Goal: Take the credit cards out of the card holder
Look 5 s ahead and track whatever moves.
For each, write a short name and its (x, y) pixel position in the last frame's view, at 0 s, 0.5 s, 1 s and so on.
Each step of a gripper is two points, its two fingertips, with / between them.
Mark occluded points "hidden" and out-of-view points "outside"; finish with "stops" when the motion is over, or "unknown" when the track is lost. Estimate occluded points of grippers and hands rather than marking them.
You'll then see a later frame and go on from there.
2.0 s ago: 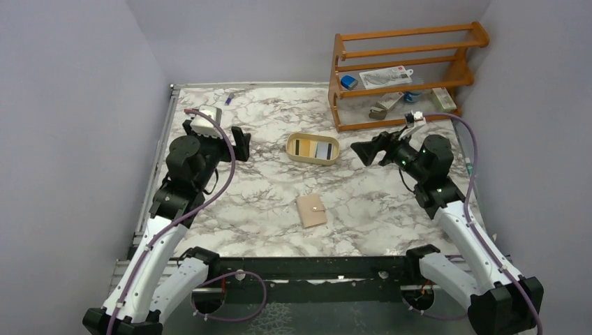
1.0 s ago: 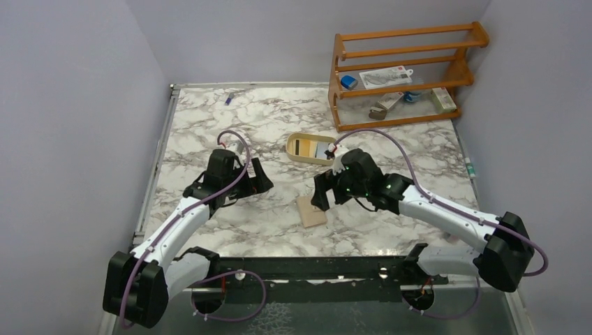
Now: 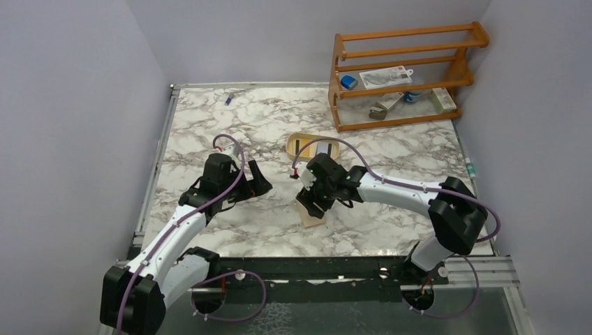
tan card holder: (312, 210) (311, 212) (313, 210) (314, 212) (324, 210) (332, 208) (336, 207) (333, 208) (322, 209) (320, 194) (317, 178)
left gripper: (253, 160)/(272, 187) (252, 162)/(271, 189) (260, 164)/(278, 191) (288, 170)/(302, 197) (285, 169)/(301, 194) (283, 168)/(299, 193) (282, 168)/(296, 193) (280, 168)/(296, 193) (278, 169)/(295, 191) (278, 173)/(293, 186) (278, 176)/(291, 180)
right gripper: (297, 197)/(320, 217) (299, 198)/(320, 216) (308, 198)/(320, 211) (309, 199)/(315, 204) (321, 195)/(328, 202) (332, 194)/(342, 199) (339, 196)/(355, 197) (337, 195)/(350, 197) (336, 196)/(342, 198) (333, 183)/(337, 186) (329, 170)/(333, 173)

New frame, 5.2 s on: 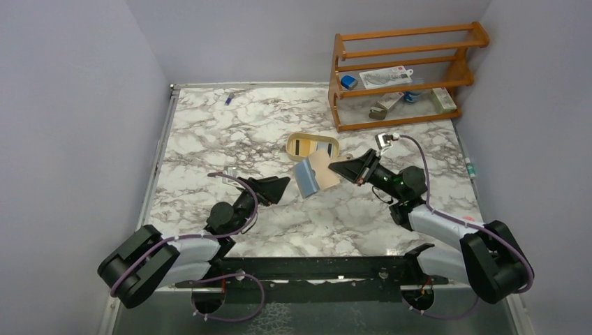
tan card holder: (316, 173) (318, 165) (314, 166) (310, 167) (311, 165) (311, 161) (310, 162) (310, 162) (309, 162) (309, 163) (311, 168)
left gripper: (278, 178)/(290, 179) (283, 170)/(292, 175) (284, 164)/(289, 174) (276, 163)/(283, 179) (276, 166)/(288, 178) (282, 171)/(291, 177) (280, 172)/(289, 175) (279, 172)/(287, 175) (280, 173)/(286, 176) (283, 173)/(285, 176) (288, 175)/(289, 177)
right gripper: (328, 166)/(331, 169) (333, 159)/(335, 162) (334, 157)/(336, 161) (335, 156)/(337, 159) (331, 156)/(333, 160) (331, 151)/(333, 155) (331, 151)/(333, 155) (331, 151)/(333, 155) (331, 151)/(333, 155) (331, 152)/(333, 155) (329, 158)/(341, 170)

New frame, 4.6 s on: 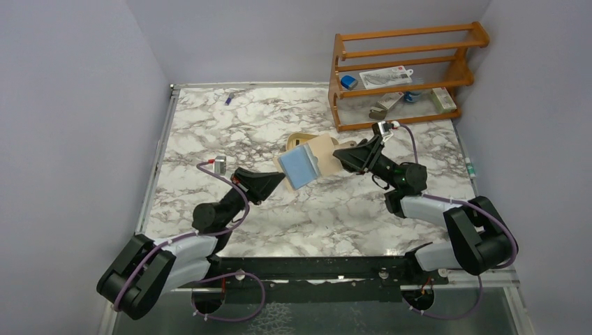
tan card holder: (309, 162) (311, 170) (313, 178) (315, 186) (314, 208) (314, 217) (315, 215) (315, 214) (314, 214) stops
left gripper: (284, 173)/(285, 175) (289, 175)/(290, 178) (294, 177)/(296, 180) (299, 180)/(302, 183) (294, 205)/(296, 208) (292, 215)/(294, 217) (293, 212)/(295, 215) (293, 211)/(295, 215) (292, 211)/(294, 214) (290, 210)/(292, 213) (287, 210)/(289, 213)
right gripper: (333, 152)/(342, 164) (328, 160)/(340, 172) (323, 168)/(338, 180) (317, 177)/(336, 188) (313, 199)/(332, 206) (307, 203)/(327, 209) (305, 209)/(326, 214) (302, 212)/(322, 216) (302, 217)/(321, 221) (298, 217)/(317, 223) (292, 214)/(310, 219)

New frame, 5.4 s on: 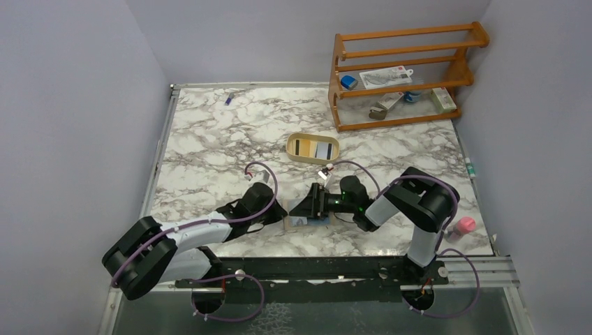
grey credit card: (300, 213) (302, 213) (305, 213) (312, 202) (323, 168) (326, 147) (325, 145) (328, 142) (325, 147) stops
right gripper: (289, 214)/(308, 217) (293, 213)/(311, 217) (300, 217)/(309, 220) (310, 208)/(312, 211) (321, 175)/(324, 178) (326, 154)/(328, 157) (324, 152)/(326, 154) (327, 147)/(330, 150) (325, 150)/(331, 154) (322, 146)/(334, 152) (326, 142)/(341, 149)

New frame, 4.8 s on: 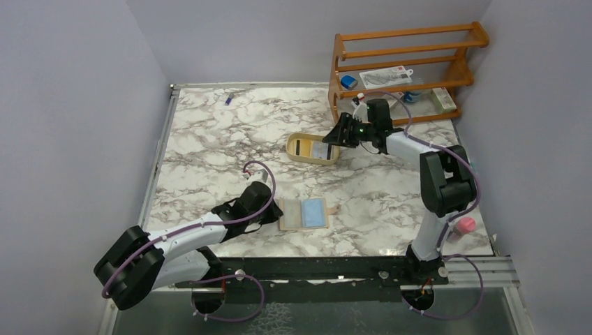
tan card holder: (305, 214) (302, 200) (299, 186) (310, 192) (308, 212) (308, 210) (306, 209) stops
left gripper: (281, 211)/(283, 214) (286, 195)/(288, 198) (290, 179)/(292, 183) (297, 185)/(299, 189) (287, 211)/(289, 214) (287, 209)/(289, 212) (286, 208)/(288, 212) stops
right gripper: (322, 140)/(337, 145) (332, 145)/(347, 154) (341, 151)/(357, 162) (341, 155)/(357, 167) (320, 181)/(338, 189) (313, 204)/(330, 208) (312, 209)/(328, 212) (304, 205)/(321, 209) (297, 210)/(314, 213) (302, 205)/(318, 210) (301, 204)/(317, 210)

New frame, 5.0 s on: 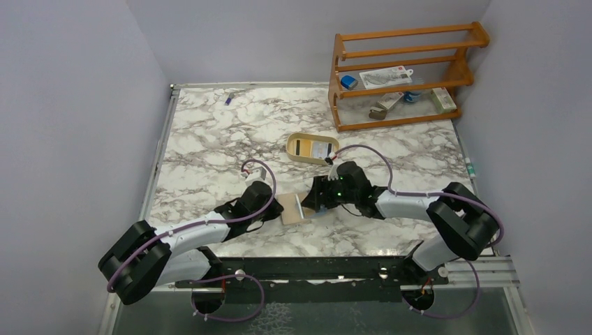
right gripper: (301, 204)/(317, 210) (290, 213)/(308, 216) (287, 212)/(305, 215) (284, 211)/(302, 214) (281, 211)/(300, 215) (285, 215)/(303, 218) stops

